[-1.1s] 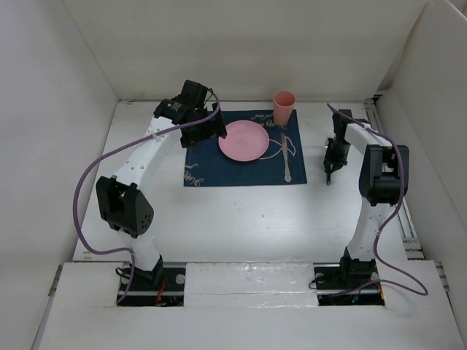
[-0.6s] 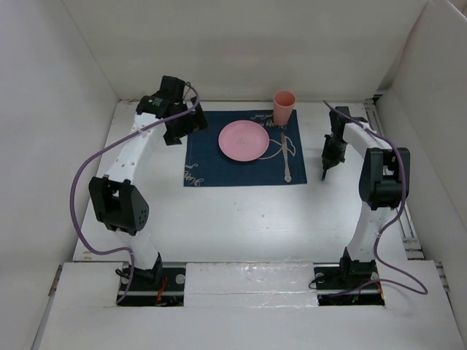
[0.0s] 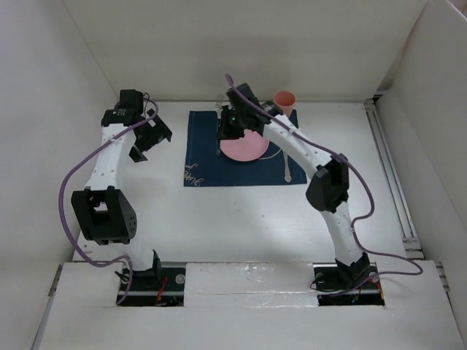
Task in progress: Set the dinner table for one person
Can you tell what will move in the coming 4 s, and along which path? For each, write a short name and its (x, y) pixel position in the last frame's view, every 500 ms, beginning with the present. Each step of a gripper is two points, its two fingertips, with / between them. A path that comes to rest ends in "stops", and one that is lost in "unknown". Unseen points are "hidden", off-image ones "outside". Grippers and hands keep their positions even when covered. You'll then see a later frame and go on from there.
fork with green handle: (218, 127) (206, 140) (204, 146) (204, 152) stops
robot's left gripper: (146, 157)/(168, 140) (145, 164)/(167, 147) (147, 165)/(169, 148) (148, 167)/(170, 150) (149, 167)/(171, 149) (150, 167)/(172, 150) (150, 166)/(172, 149) (139, 152)/(161, 133) (115, 159)/(137, 133)
robot's right gripper: (219, 137)/(221, 137) (204, 153)/(205, 154) (203, 159)/(205, 160) (203, 167)/(204, 167) (204, 166)/(205, 167) (203, 166)/(207, 167) (198, 156)/(217, 161) (268, 103)/(295, 110) (400, 153)/(429, 166)

